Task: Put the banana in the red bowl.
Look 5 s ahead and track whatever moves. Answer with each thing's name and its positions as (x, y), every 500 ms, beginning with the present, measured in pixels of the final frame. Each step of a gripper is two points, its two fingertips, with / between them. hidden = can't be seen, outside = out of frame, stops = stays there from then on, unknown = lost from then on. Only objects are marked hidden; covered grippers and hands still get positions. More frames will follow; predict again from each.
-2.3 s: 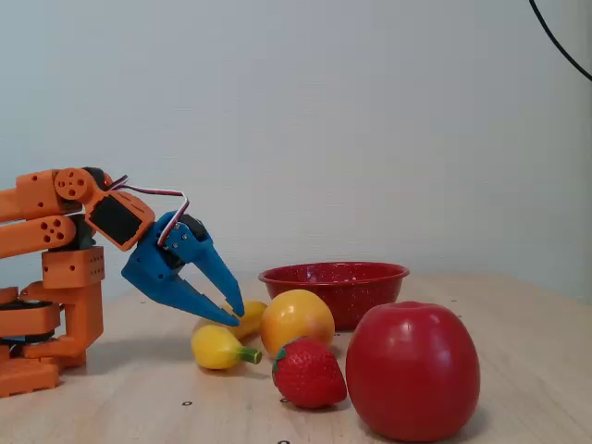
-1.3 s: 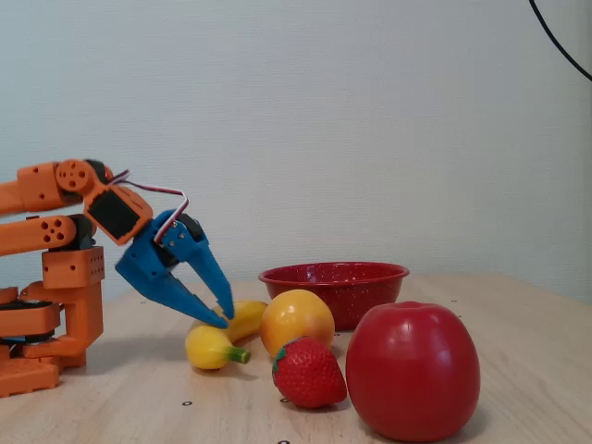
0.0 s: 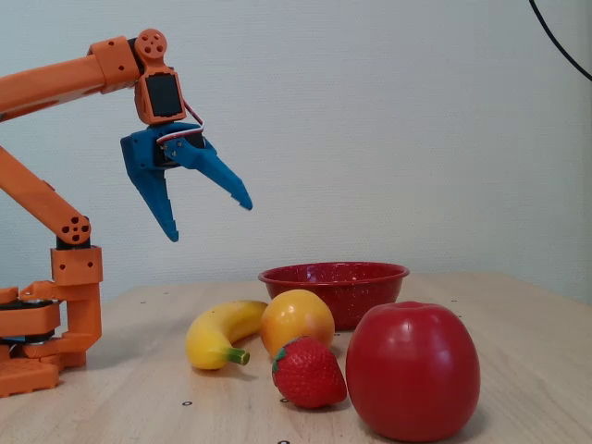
yellow banana: (224, 333) (224, 333) (224, 333) (224, 333) (224, 333) (224, 333) (224, 333) (222, 334) (220, 335) (185, 300) (197, 245)
blue gripper: (176, 241)/(251, 208) (159, 277)/(258, 238) (148, 309)/(266, 265) (157, 325)/(276, 283) (163, 344)/(281, 303) (171, 349)/(279, 317) (180, 350)/(275, 329) (189, 348)/(260, 340) (198, 345)/(240, 351) (159, 307)/(201, 320) (170, 258)/(212, 263)

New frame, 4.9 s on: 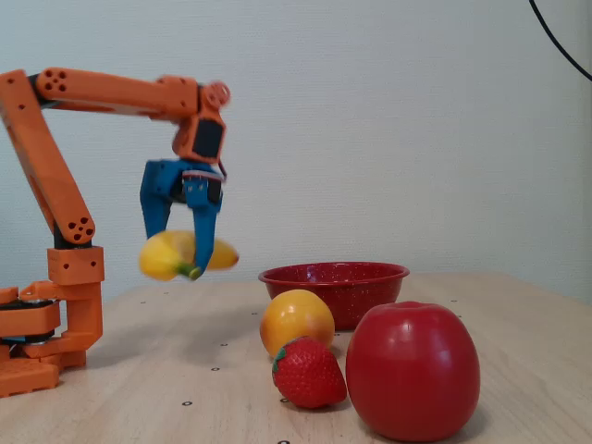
yellow banana: (183, 253) (255, 210) (313, 198) (345, 233) (348, 264) (319, 268) stops
blue gripper: (156, 265)/(199, 275) (225, 228)/(263, 215) (283, 222)/(315, 193) (316, 259)/(344, 224) (321, 269)/(349, 228) (334, 230)/(339, 222) (318, 215)/(322, 206) (285, 256)/(288, 246) (261, 293)/(264, 283) (246, 313)/(250, 304) (240, 321)/(244, 312)

